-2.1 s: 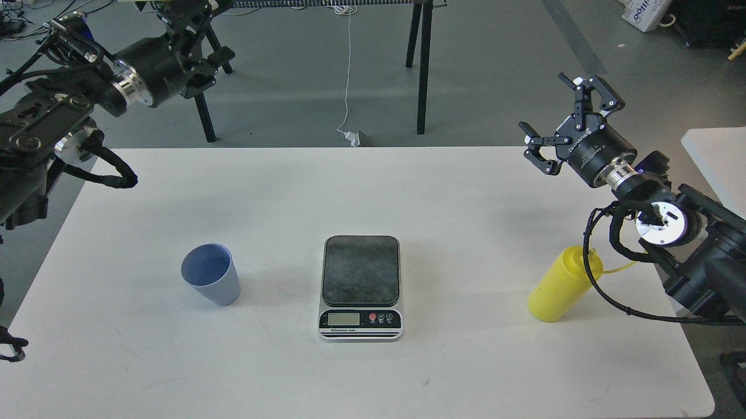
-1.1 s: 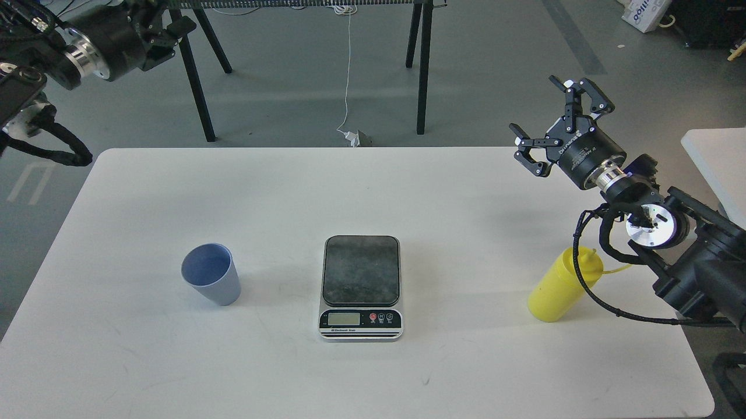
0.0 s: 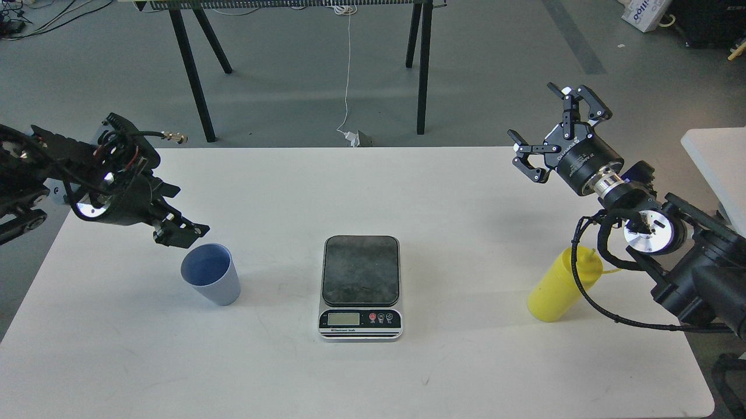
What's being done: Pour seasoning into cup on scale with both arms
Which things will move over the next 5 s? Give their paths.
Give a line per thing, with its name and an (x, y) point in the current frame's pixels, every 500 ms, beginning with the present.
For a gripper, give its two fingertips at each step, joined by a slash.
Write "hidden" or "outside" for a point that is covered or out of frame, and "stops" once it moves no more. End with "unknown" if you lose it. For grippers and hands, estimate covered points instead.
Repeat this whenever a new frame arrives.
blue plastic cup: (212, 275) (212, 275) (214, 274) (217, 273) (220, 272) (213, 245) (261, 210) (338, 234) (349, 250) (353, 252) (359, 249)
robot's left gripper: (205, 235)/(179, 198) (223, 270)/(199, 237) (224, 269)/(205, 243) (217, 265)/(207, 251) (209, 256)/(209, 256) (196, 241)/(196, 241) (278, 189)/(278, 189) (327, 216)/(326, 216) (343, 234)/(342, 233) (348, 242)/(341, 231) (366, 231)/(341, 207)
robot's right gripper: (548, 89)/(511, 131) (548, 90)/(511, 132) (552, 92)/(515, 134) (552, 94)/(515, 136) (553, 94)/(516, 136) (553, 94)/(516, 136) (552, 95)/(516, 136) (555, 97)/(518, 138) (556, 97)/(519, 138) (557, 101)/(521, 142) (559, 103)/(523, 144)

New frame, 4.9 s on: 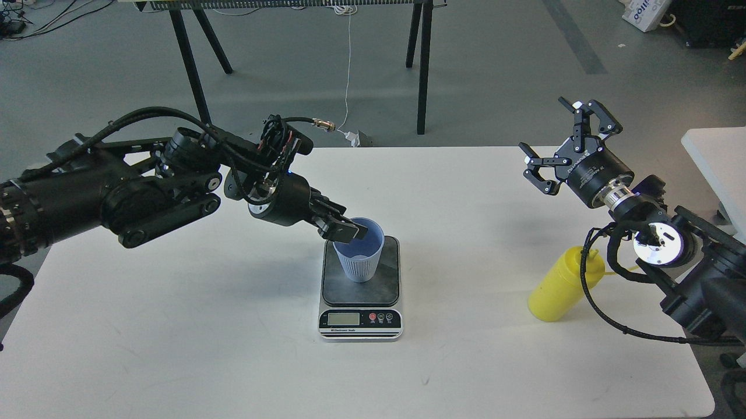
robot's left gripper: (363, 240)/(340, 216) (336, 88)/(303, 91) (284, 60)/(255, 75) (262, 80)/(233, 97) (247, 91)/(219, 108) (244, 114)/(217, 131) (244, 115)/(217, 132) (240, 126)/(212, 144) (229, 128)/(202, 146) (230, 133)/(202, 151) (230, 138)/(203, 155)
robot's right gripper: (559, 103)/(523, 144) (582, 32)/(538, 81) outside outside outside (733, 303)/(679, 314) (629, 317)/(585, 337) (609, 276)/(566, 299) (581, 267)/(540, 291) (591, 260)/(547, 280) (564, 257)/(552, 262)

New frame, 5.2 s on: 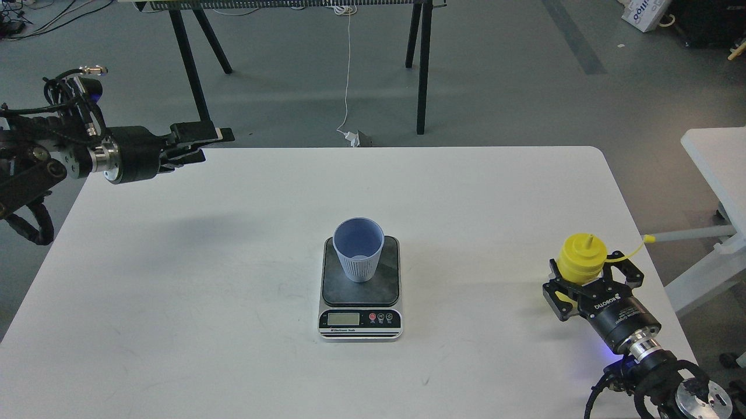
yellow squeeze bottle: (577, 274) (533, 167) (467, 79) (409, 103) (400, 133) (386, 145) (437, 89) (493, 28) (525, 123) (525, 231) (517, 248)
robot's left gripper: (233, 139)/(206, 157) (235, 137)/(208, 156) (242, 131)/(216, 150) (250, 133)/(224, 152) (250, 134)/(224, 153) (250, 135)/(224, 154) (249, 136)/(223, 155) (251, 136)/(225, 155) (255, 138)/(229, 157) stops
robot's right gripper: (562, 254)/(561, 254) (540, 115)/(539, 115) (412, 70)/(412, 70) (382, 120)/(383, 120) (383, 148)/(383, 148) (366, 160)/(367, 160) (361, 121)/(362, 121) outside (499, 131)/(498, 131) (509, 215)/(507, 216) (498, 232)/(487, 241)

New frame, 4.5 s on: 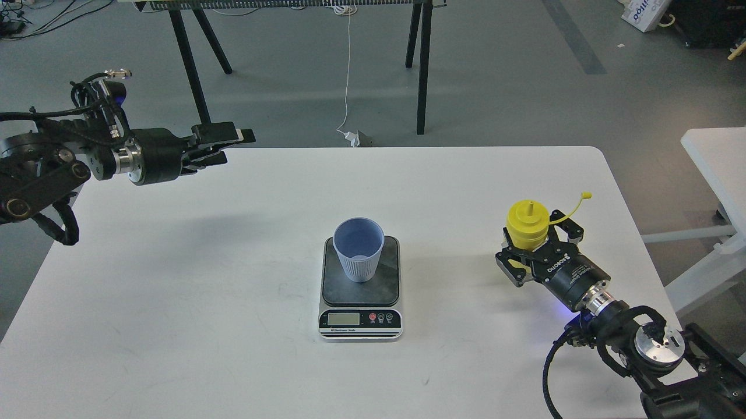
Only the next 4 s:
yellow squeeze bottle: (525, 240) (516, 249) (509, 259) (517, 266) (526, 270) (533, 272) stops
robot's left gripper: (254, 140)/(228, 159) (253, 142)/(227, 161) (254, 144)/(228, 162) (250, 140)/(223, 158) (247, 142)/(221, 160) (247, 141)/(221, 159) (223, 90)/(205, 119) (198, 90)/(186, 125) (199, 89)/(188, 124)
robot's right gripper: (508, 220)/(507, 221) (500, 231)/(484, 244) (513, 234)/(477, 262) (531, 250)/(493, 282) (561, 268)/(523, 301) (632, 281)/(588, 315) (647, 112)/(593, 155) (562, 109)/(521, 150) (572, 106)/(530, 147)

